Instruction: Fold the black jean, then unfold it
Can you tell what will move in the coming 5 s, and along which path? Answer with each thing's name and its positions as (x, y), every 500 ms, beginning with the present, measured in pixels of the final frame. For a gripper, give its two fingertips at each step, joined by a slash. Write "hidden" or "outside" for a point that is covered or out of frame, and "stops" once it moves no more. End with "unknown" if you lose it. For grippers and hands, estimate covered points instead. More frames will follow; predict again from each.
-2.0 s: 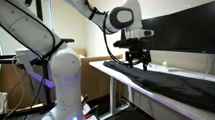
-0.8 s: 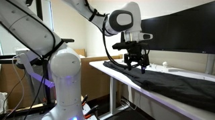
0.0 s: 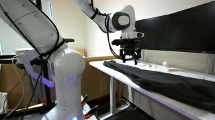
gripper: (135, 65)/(125, 63) (128, 59)/(119, 59) (125, 55)/(117, 55) (117, 54)/(111, 55) (110, 59)/(105, 59) (112, 60)/(109, 61) (112, 57)/(109, 58) (109, 58)/(106, 59) (108, 60)/(105, 62) (108, 61)/(106, 63) (109, 63)/(107, 64)

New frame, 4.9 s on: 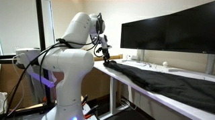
gripper: (109, 62)/(106, 64) (108, 64)/(107, 64) (108, 63)/(108, 64) (108, 62)/(108, 62) (109, 59)/(108, 59) (111, 55)/(110, 55) (113, 54)/(113, 54) (117, 53)/(117, 53) (125, 52)/(125, 52) (136, 50)/(136, 50) (149, 46)/(148, 46)

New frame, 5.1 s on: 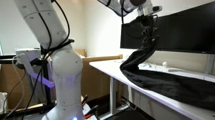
black jeans: (169, 81) (172, 79) (176, 80) (178, 82) (178, 83) stops
gripper: (153, 44)/(152, 44) (177, 40)/(174, 41) (193, 51)/(189, 50) (204, 59)/(200, 58) outside/(212, 68) outside/(214, 79) outside outside/(211, 79) outside/(204, 74) outside/(210, 64) outside/(211, 51)

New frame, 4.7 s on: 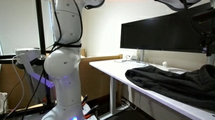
gripper: outside/(211, 57) outside/(211, 49) outside/(207, 39) outside/(199, 28) outside/(197, 24) outside/(197, 25) outside/(206, 32) outside/(212, 44) outside outside/(214, 62) outside

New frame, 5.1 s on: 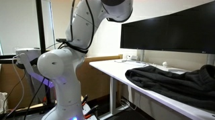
gripper: outside outside/(212, 67) outside outside outside outside outside outside/(214, 70) outside/(214, 71) outside outside

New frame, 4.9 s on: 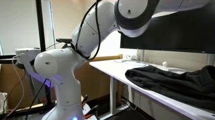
black jeans: (177, 85) (177, 85) (177, 85) (177, 85) (177, 85) (177, 85) (178, 83) (180, 80) (180, 77) (178, 77) (174, 78)
gripper: outside outside/(211, 74) outside/(210, 74) outside/(212, 80) outside outside outside outside (206, 46)/(204, 45) (185, 43)/(183, 43) (166, 44)/(165, 44)

